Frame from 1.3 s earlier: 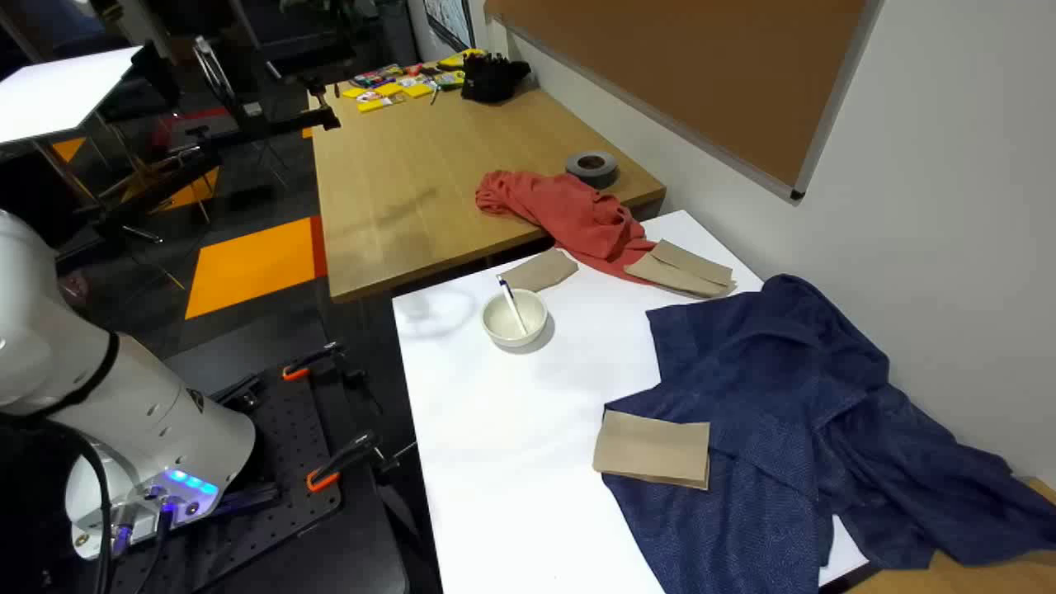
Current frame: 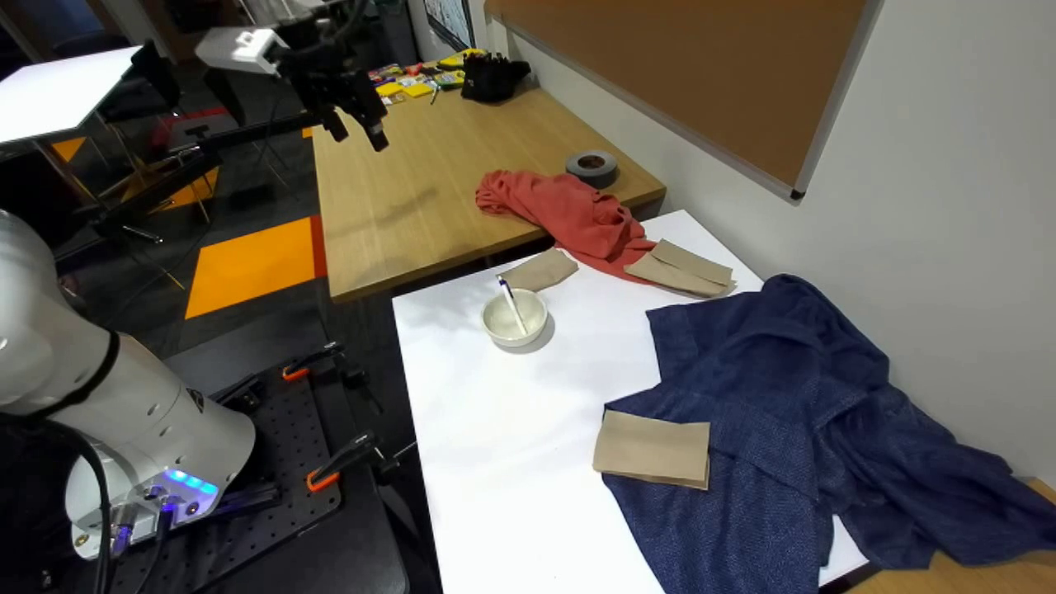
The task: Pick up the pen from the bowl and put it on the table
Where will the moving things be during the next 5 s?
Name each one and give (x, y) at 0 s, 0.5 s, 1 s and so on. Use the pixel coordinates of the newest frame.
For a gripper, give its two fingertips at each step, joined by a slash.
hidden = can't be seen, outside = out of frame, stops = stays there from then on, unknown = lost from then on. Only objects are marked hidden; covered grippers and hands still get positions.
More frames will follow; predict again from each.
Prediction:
gripper: (383, 145)/(344, 138) (418, 183)/(375, 174) (420, 179)/(377, 171) (465, 188)/(418, 189) (486, 227)/(434, 234) (491, 238)/(439, 246) (504, 229)/(456, 232) (523, 251)/(477, 255) (537, 280)/(491, 283) (533, 291)/(493, 293) (523, 303)/(493, 303)

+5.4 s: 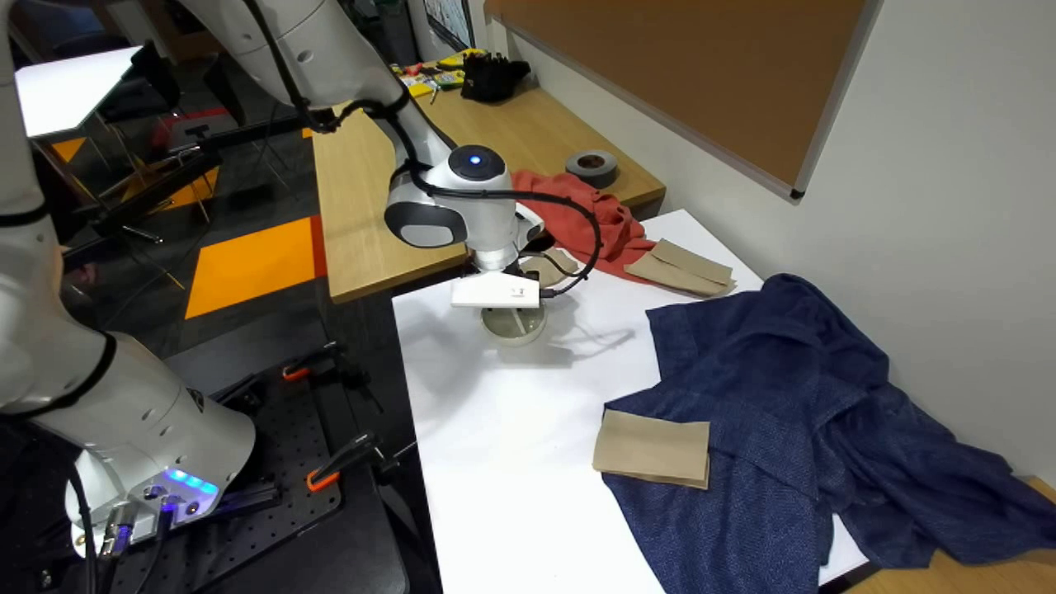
white pen with dark cap: (513, 305) (513, 305) (514, 303) (522, 288) (532, 272) (541, 295) (549, 318) (555, 336) (556, 341) (556, 352) (563, 371)
gripper: (519, 308)/(492, 309) (521, 308)/(500, 309) (517, 310)/(511, 310) (524, 287)/(518, 287) (539, 262)/(533, 261) (569, 286)/(564, 284) (571, 332)/(566, 329) (559, 338)/(555, 335) (559, 344)/(555, 341) (557, 353)/(553, 349) (561, 369)/(557, 365)

